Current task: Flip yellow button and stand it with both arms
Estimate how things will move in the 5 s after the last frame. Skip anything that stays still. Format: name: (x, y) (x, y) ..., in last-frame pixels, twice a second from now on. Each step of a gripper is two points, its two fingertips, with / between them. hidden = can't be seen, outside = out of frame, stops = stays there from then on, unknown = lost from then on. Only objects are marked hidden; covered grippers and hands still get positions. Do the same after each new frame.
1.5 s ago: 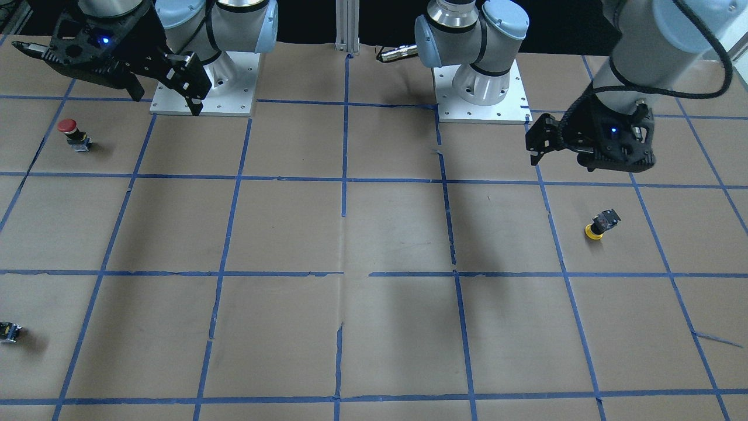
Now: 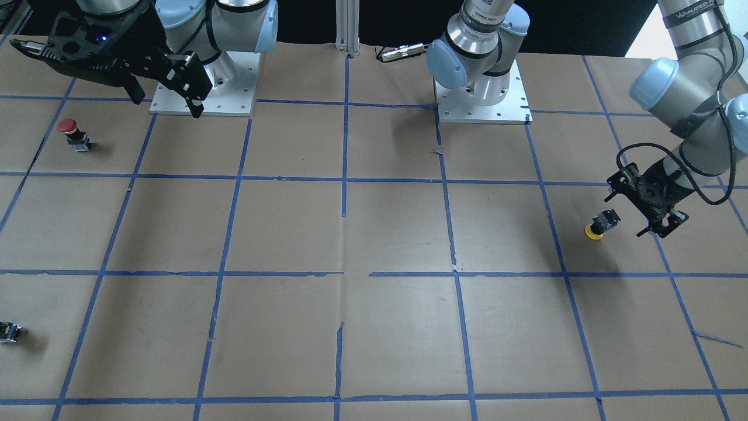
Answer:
yellow push button: (602, 225) (602, 225) (602, 225) (603, 226) (584, 218) (544, 202) (504, 185) (446, 150) (376, 103) (324, 67) (318, 60)
robot's left gripper: (637, 232)/(607, 200) (619, 233)/(591, 202) (619, 234)/(593, 207) (618, 233)/(599, 212) (615, 230)/(603, 216) (591, 219)/(578, 204) (543, 193)/(529, 178) (451, 163)/(440, 147) (378, 110)/(368, 91) (337, 71)/(330, 48) (333, 67)/(325, 43)
robot's right gripper: (196, 114)/(143, 101) (196, 114)/(143, 101) (197, 114)/(144, 102) (196, 114)/(142, 101) (199, 115)/(146, 102) (201, 117)/(150, 104) (214, 119)/(166, 106) (238, 121)/(207, 108) (250, 110)/(230, 99) (270, 90)/(258, 82) (281, 79)/(275, 67)

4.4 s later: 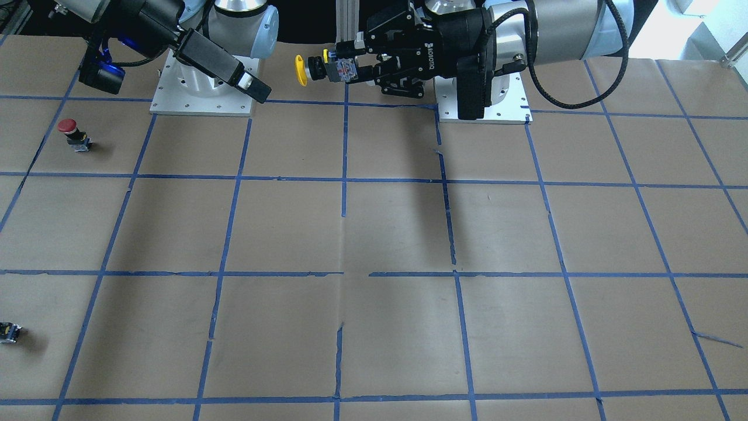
yellow push button: (326, 69) (320, 62) (315, 57) (315, 54) (314, 53) (314, 51) (309, 52) (284, 68) (258, 84) (208, 113) (155, 144)
robot's left gripper: (345, 78)/(337, 56) (333, 67)/(325, 44) (332, 66)/(325, 42) (332, 64)/(325, 40) (332, 62)/(325, 38) (332, 62)/(325, 37) (332, 57)/(324, 32) (343, 68)/(328, 18) (364, 99)/(339, 50) (428, 154)/(388, 129) (508, 172)/(456, 165)
robot's right gripper: (265, 96)/(250, 88) (278, 80)/(270, 70) (289, 74)/(283, 60) (294, 65)/(288, 50) (298, 59)/(294, 45) (300, 60)/(298, 47) (304, 60)/(302, 53) (303, 61)/(301, 54) (255, 94)/(254, 87) (189, 133)/(177, 130) (146, 161)/(126, 164)

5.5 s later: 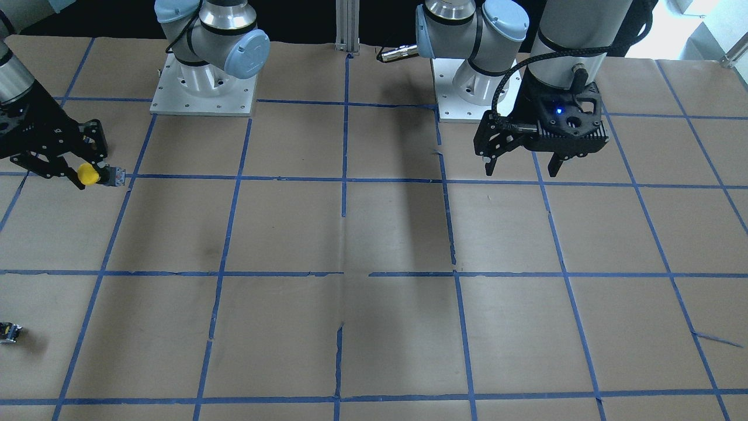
yellow push button: (101, 175) (78, 183) (56, 192) (53, 203) (51, 216) stops
robot's right gripper: (108, 177)/(86, 185) (86, 173)/(65, 185) (66, 189)/(47, 202) (52, 211)/(34, 225) (55, 215)/(40, 228) (56, 213)/(40, 226) (54, 198)/(16, 227) (32, 179)/outside (18, 162)/outside (26, 143)/outside (93, 134)/(41, 126)

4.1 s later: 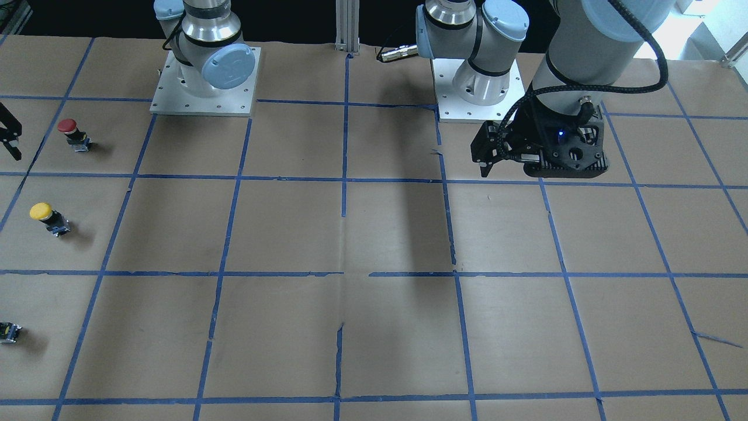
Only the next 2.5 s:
robot's left gripper: (541, 173)/(486, 173) (545, 172)/(489, 172) (550, 163)/(493, 162) (557, 159)/(500, 159) stops
robot's right gripper: (17, 158)/outside (32, 142)/outside (103, 133)/(52, 123) (176, 124)/(124, 112) (200, 116)/(149, 105) (204, 114)/(152, 104)

